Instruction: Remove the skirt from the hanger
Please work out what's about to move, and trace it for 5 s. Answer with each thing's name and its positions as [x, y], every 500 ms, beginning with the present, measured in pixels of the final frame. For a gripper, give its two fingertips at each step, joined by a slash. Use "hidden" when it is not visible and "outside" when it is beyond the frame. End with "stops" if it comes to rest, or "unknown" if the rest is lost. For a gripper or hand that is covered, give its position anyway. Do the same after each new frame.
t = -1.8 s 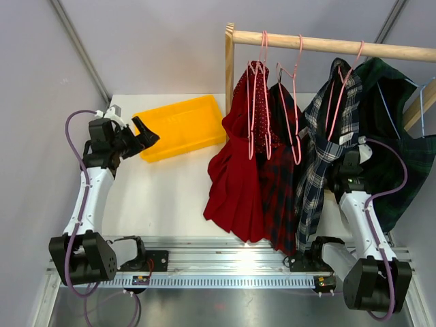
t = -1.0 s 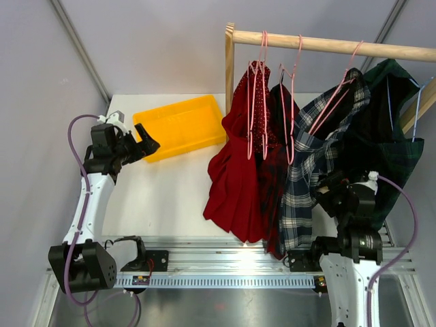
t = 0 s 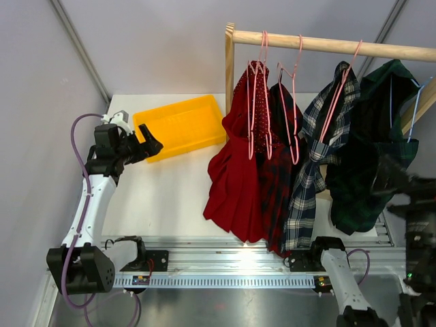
dark green plaid skirt: [369, 144] [369, 144] [369, 144] [369, 144] [369, 142] [366, 138] [364, 140] [364, 142] [365, 148] [369, 152] [371, 153]
light blue wire hanger: [409, 109] [409, 109] [409, 109] [409, 109] [409, 109] hidden [399, 109] [395, 115] [393, 131] [391, 143] [391, 147]
robot's left gripper: [142, 153]/[162, 145] [143, 153]/[163, 146] [145, 153]/[164, 146] [147, 154]/[166, 147] [150, 155]/[169, 148] [147, 154]/[167, 147] [134, 111]/[153, 109] [226, 123]/[245, 140] [294, 174]/[313, 201] [320, 190]/[338, 221] [324, 201]/[342, 236]
robot's right gripper: [385, 155]/[412, 172] [399, 94]/[432, 114] [387, 114]/[416, 129] [400, 111]/[427, 127] [411, 116]/[416, 119] [400, 112]/[400, 112] [401, 94]/[401, 94] [388, 117]/[388, 117] [385, 129]/[385, 129] [388, 139]/[388, 139] [386, 140]/[386, 140]

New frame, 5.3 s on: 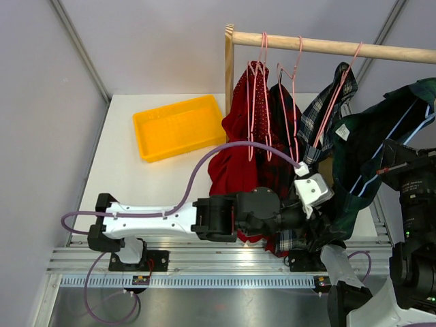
dark green plaid skirt: [373, 153] [366, 161] [344, 179] [333, 193] [294, 212] [231, 212] [161, 148] [170, 110] [187, 122] [189, 125] [189, 125]
navy and white plaid skirt: [313, 151] [314, 150] [313, 149] [312, 148] [308, 146] [305, 149] [305, 155] [317, 161] [321, 173] [323, 178] [323, 178]
light blue wire hanger: [393, 148] [391, 151] [383, 156] [374, 163] [367, 173] [373, 152] [373, 112] [375, 87] [380, 92] [387, 100] [392, 102]
robot's left gripper: [330, 203]/[345, 231] [337, 227]/[337, 227] [313, 247]/[313, 248] [318, 241]/[318, 242] [273, 235]/[273, 235] [190, 170]/[190, 170] [143, 68]/[143, 68] [146, 37]/[146, 37] [146, 104]/[169, 100] [136, 101]/[164, 98] [258, 156]/[280, 182]
robot's right gripper: [390, 140]/[390, 140] [390, 137]/[390, 137] [385, 136]/[385, 136] [356, 162]/[356, 162] [350, 178]/[350, 178] [354, 156]/[354, 156] [363, 108]/[363, 108] [363, 85]/[363, 85] [373, 87]/[373, 87] [363, 98]/[379, 116] [391, 104]/[412, 129]

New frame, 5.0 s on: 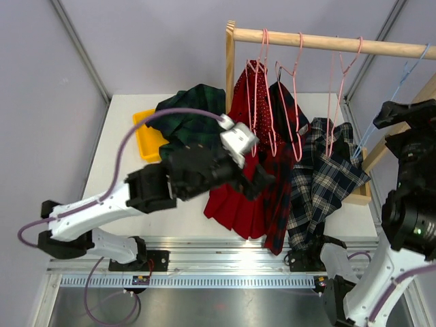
navy and white plaid skirt: [323, 178] [323, 178] [324, 178] [326, 177] [312, 186] [265, 200] [196, 155] [146, 115] [167, 108] [177, 116] [177, 116]
red and black plaid skirt: [281, 168] [281, 168] [282, 166] [283, 162] [282, 163] [275, 157] [245, 154] [243, 169] [247, 174] stops
plain red skirt: [236, 168] [236, 168] [237, 168] [238, 168] [238, 168] [235, 163] [221, 153] [219, 149] [218, 155] stops
light blue wire hanger: [392, 102] [396, 105] [396, 108] [398, 112] [399, 111] [395, 112] [396, 110] [396, 110] [396, 110] [396, 112] [399, 109]
pink wire hanger: [337, 97] [337, 101] [340, 100] [344, 107] [345, 99] [350, 102] [337, 102] [345, 107] [338, 104] [337, 109] [341, 109]
pink plastic hanger: [291, 99] [291, 99] [290, 100] [288, 102] [288, 103] [280, 102] [266, 99] [264, 108] [269, 108] stops
pink plastic hanger: [266, 95] [266, 95] [265, 98] [263, 103] [265, 103] [260, 102] [242, 96] [244, 104] [251, 106] stops
pink plastic hanger: [253, 95] [253, 95] [253, 99] [253, 105] [253, 105] [251, 102] [232, 92] [233, 102] stops
robot's left gripper: [249, 150]/[272, 174] [309, 190]/[327, 215] [307, 183]/[326, 198] [321, 212]/[321, 212] [322, 200]/[322, 200] [254, 153]/[254, 153] [149, 57]/[149, 57] [111, 1]/[111, 1] [159, 56]/[182, 54] [141, 95]/[167, 92] [139, 123]/[165, 123]
robot's right gripper: [388, 103]/[409, 128] [389, 124]/[411, 145] [394, 147]/[417, 162] [383, 142]/[407, 159] [384, 142]/[408, 159] [388, 141]/[412, 158] [374, 125]/[398, 142] [363, 120]/[387, 137] [328, 100]/[352, 95] [290, 74]/[303, 74] [257, 98]/[269, 97]

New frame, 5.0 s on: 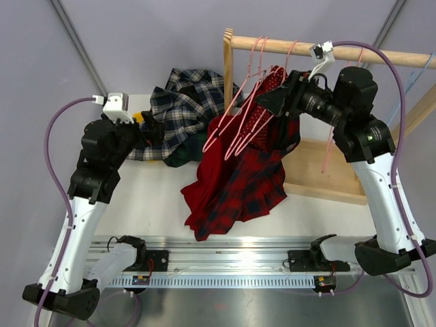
red and black plaid skirt: [248, 174] [255, 177] [255, 177] [266, 174] [285, 175] [301, 178] [307, 184] [308, 184] [309, 205] [306, 193] [279, 198]
red polka-dot skirt: [263, 116] [262, 116] [261, 116] [257, 116] [264, 123] [270, 131] [274, 136] [276, 138] [261, 140] [255, 130] [256, 129]
plain red skirt: [218, 155] [218, 158] [218, 158] [223, 165] [228, 165] [232, 163] [232, 163] [232, 163] [228, 162] stops
pink wire hanger: [341, 109] [324, 109] [335, 109] [338, 109] [342, 108] [342, 108] [342, 108] [342, 108] [343, 108] [344, 108] [339, 106]
pink plastic hanger: [269, 108] [274, 108] [273, 107] [276, 104] [299, 113] [318, 124] [327, 129] [330, 131] [327, 117] [340, 128] [352, 187]
pink plastic hanger: [251, 106] [253, 106] [254, 105] [262, 104] [266, 105] [268, 106] [267, 106] [265, 106] [253, 108] stops
pink plastic hanger: [235, 104] [238, 104] [238, 104] [246, 104] [247, 105] [245, 106] [245, 106] stops
robot's left gripper: [139, 123]/[165, 123] [135, 130]/[162, 131] [137, 136]/[163, 137] [154, 136]/[180, 143] [235, 112]/[260, 140] [306, 189]/[324, 222] [310, 174]/[333, 199] [325, 191]/[326, 192] [341, 217]/[342, 219] [322, 228]/[323, 230] [275, 172]/[276, 174]
robot's right gripper: [257, 98]/[269, 97] [279, 104]/[293, 102] [263, 104]/[273, 105] [270, 107]/[270, 107] [303, 110]/[303, 110] [317, 124]/[317, 124] [328, 130]/[328, 130] [329, 133]/[329, 133] [328, 118]/[328, 118] [345, 110]/[345, 110] [365, 195]/[365, 195]

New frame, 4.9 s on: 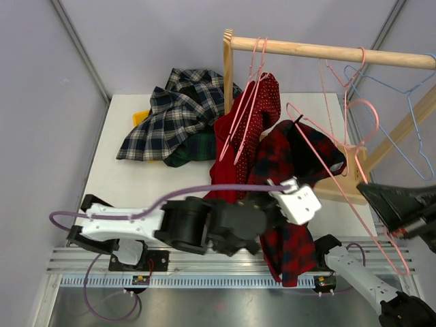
red and black plaid skirt: [292, 198] [223, 187] [191, 156] [151, 110] [170, 104] [176, 111] stops
red polka-dot skirt: [256, 129] [257, 128] [256, 126] [258, 131] [257, 128] [256, 126] [256, 125] [256, 126] [255, 128] [256, 128] [262, 119]
pink plastic hanger: [349, 177] [368, 213] [382, 203] [382, 196] [367, 176] [336, 113] [332, 102] [336, 102] [340, 102] [345, 103] [347, 106]
pink plastic hanger: [253, 108] [249, 107] [246, 106] [244, 104] [248, 104] [248, 104] [249, 100] [249, 100] [248, 101] [248, 102] [255, 101]
pink plastic hanger: [241, 106] [240, 105] [239, 104] [236, 101] [236, 101] [236, 101] [236, 97] [237, 98] [237, 99] [237, 100] [237, 102]
robot's left gripper: [289, 185]/[290, 186] [142, 99]/[144, 100] [144, 69]/[146, 70] [98, 25]/[99, 25] [141, 28]/[164, 27] [147, 103]/[171, 98] [138, 122]/[164, 121] [136, 131]/[162, 131] [132, 148]/[158, 148] [133, 157]/[159, 158] [134, 160]/[160, 161]
robot's right gripper: [360, 180]/[360, 180] [397, 261]/[397, 261] [412, 226]/[412, 226] [400, 196]/[400, 196] [379, 179]/[379, 179] [346, 111]/[346, 111] [330, 100]/[330, 100] [335, 105]/[367, 115] [251, 88]/[272, 89] [239, 99]/[249, 100] [246, 104]/[246, 104]

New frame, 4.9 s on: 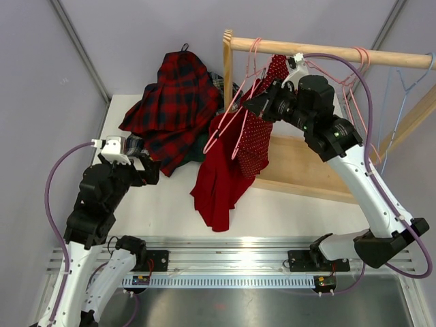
red polka-dot skirt: [260, 119] [274, 116] [289, 139] [297, 146] [295, 157] [293, 168] [278, 188] [251, 212] [240, 224] [199, 171] [142, 86]
pink wire hanger: [347, 106] [342, 106] [341, 106] [342, 106] [342, 104] [342, 103] [342, 102] [333, 94] [330, 100] [330, 102] [335, 101]
pink plastic hanger: [347, 106] [342, 106] [341, 106] [339, 106] [339, 104] [341, 103] [342, 102] [333, 94] [330, 100] stops
pink plastic hanger: [251, 102] [283, 92] [312, 112] [319, 116] [314, 112] [308, 108] [305, 106] [306, 87] [306, 94] [306, 100] [307, 102]
robot's left gripper: [135, 160]/[160, 161] [124, 106]/[154, 116] [234, 133]/[248, 163] [295, 181]/[308, 215] [312, 195]/[316, 203] [283, 221]/[283, 221] [252, 257]/[252, 257] [231, 259]/[231, 259] [226, 214]/[226, 215] [180, 113]/[180, 113] [130, 8]/[131, 8]
robot's right gripper: [245, 104]/[245, 104] [277, 98]/[277, 98] [305, 116]/[305, 116] [313, 123]/[313, 123] [315, 123]/[315, 123] [318, 114]/[318, 114] [300, 113]/[300, 113] [299, 84]/[299, 84] [299, 103]/[299, 103] [293, 108]/[309, 117] [306, 122]/[323, 128]

